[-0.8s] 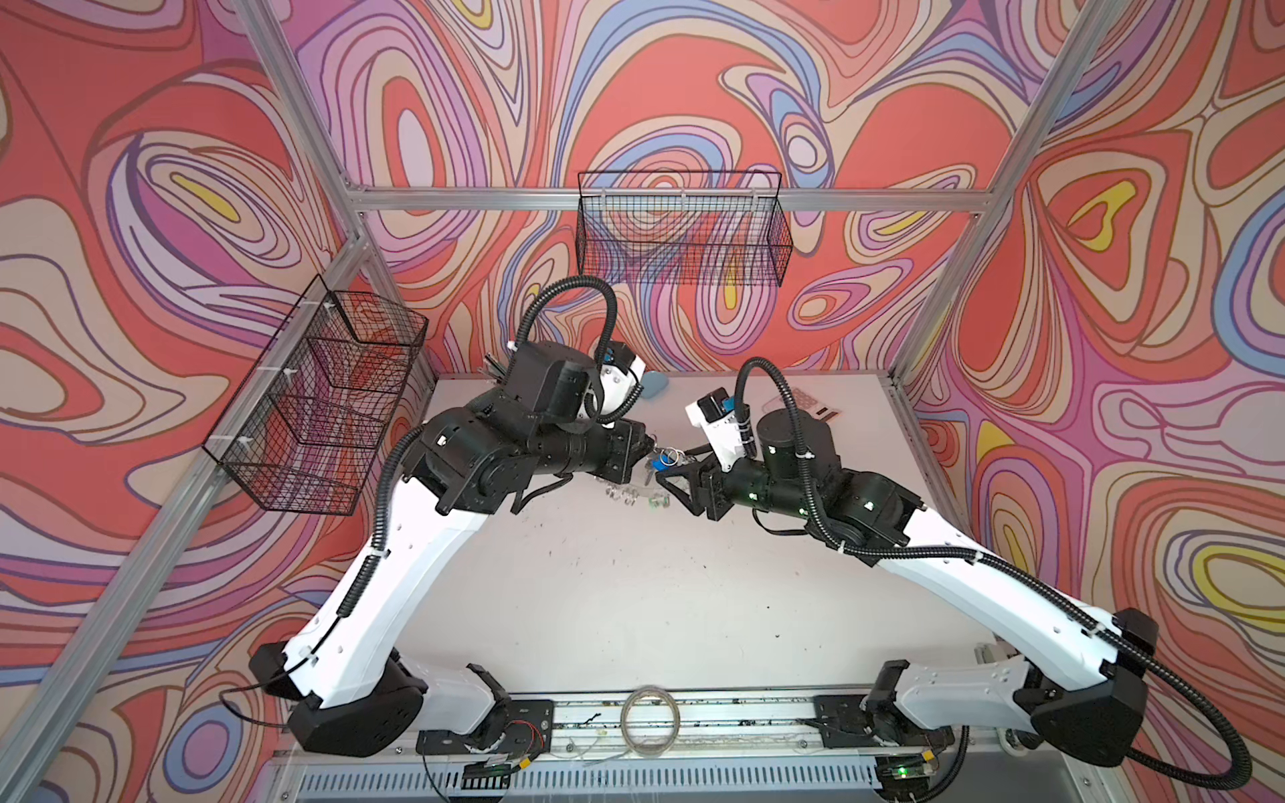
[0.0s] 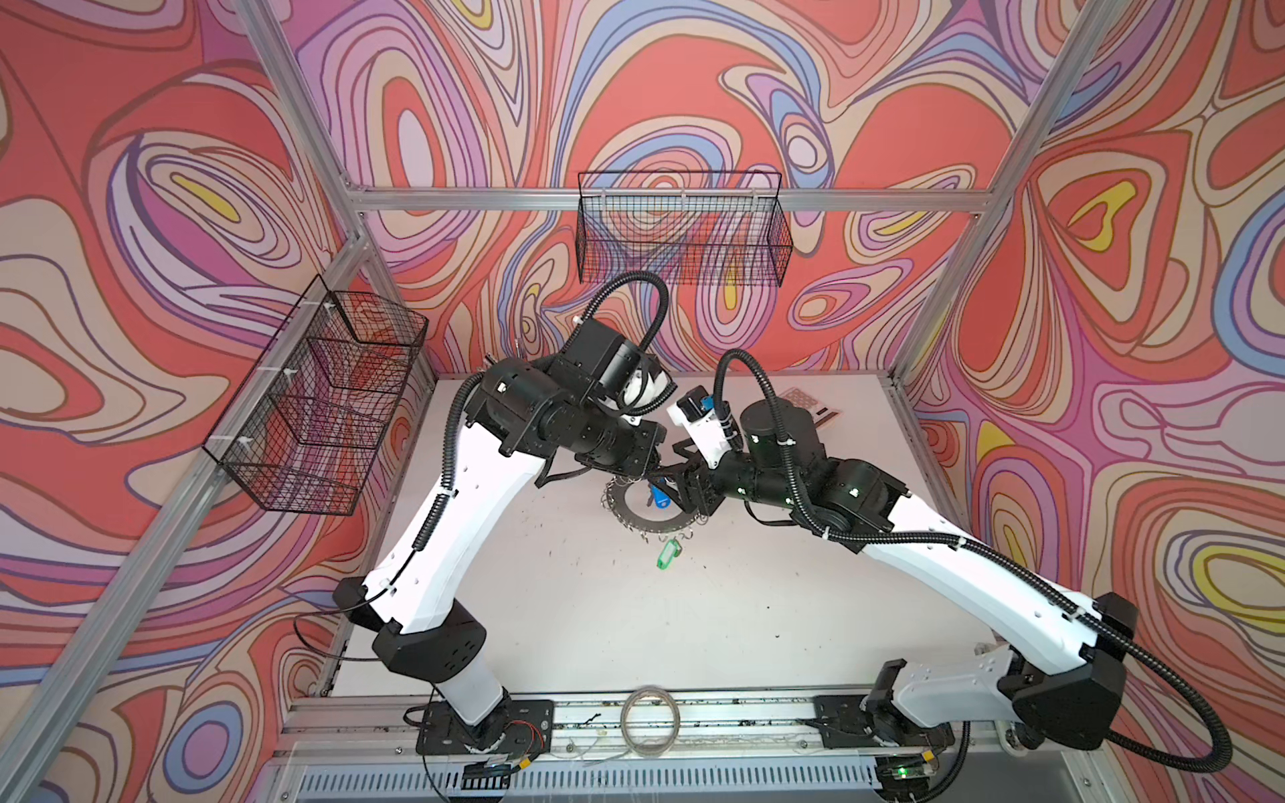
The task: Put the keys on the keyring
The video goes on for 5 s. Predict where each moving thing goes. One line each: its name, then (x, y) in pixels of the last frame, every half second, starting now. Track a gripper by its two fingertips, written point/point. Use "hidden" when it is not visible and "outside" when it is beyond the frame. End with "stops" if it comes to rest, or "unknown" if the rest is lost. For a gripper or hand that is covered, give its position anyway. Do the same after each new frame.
key with green tag: (669, 552) hidden hidden (655, 556) (655, 580) (653, 578) (650, 551) (651, 539) (655, 546) stops
robot's left gripper: (657, 464)/(657, 464) (659, 472)/(659, 472) (662, 478)/(662, 478) (647, 482)/(647, 482) (649, 480)/(649, 480) (607, 452)/(629, 450) (569, 491)/(594, 486) (564, 500)/(588, 492) (568, 500)/(591, 492) (560, 502)/(595, 489) (495, 480)/(537, 457)
robot's right gripper: (648, 476)/(674, 450) (656, 479)/(666, 469) (661, 485)/(664, 482) (654, 494)/(664, 480) (648, 495)/(648, 495) (663, 489)/(663, 489) (690, 460)/(690, 460) (680, 474)/(681, 474) (684, 485)/(684, 485) (695, 475)/(711, 485) (749, 422)/(791, 430)

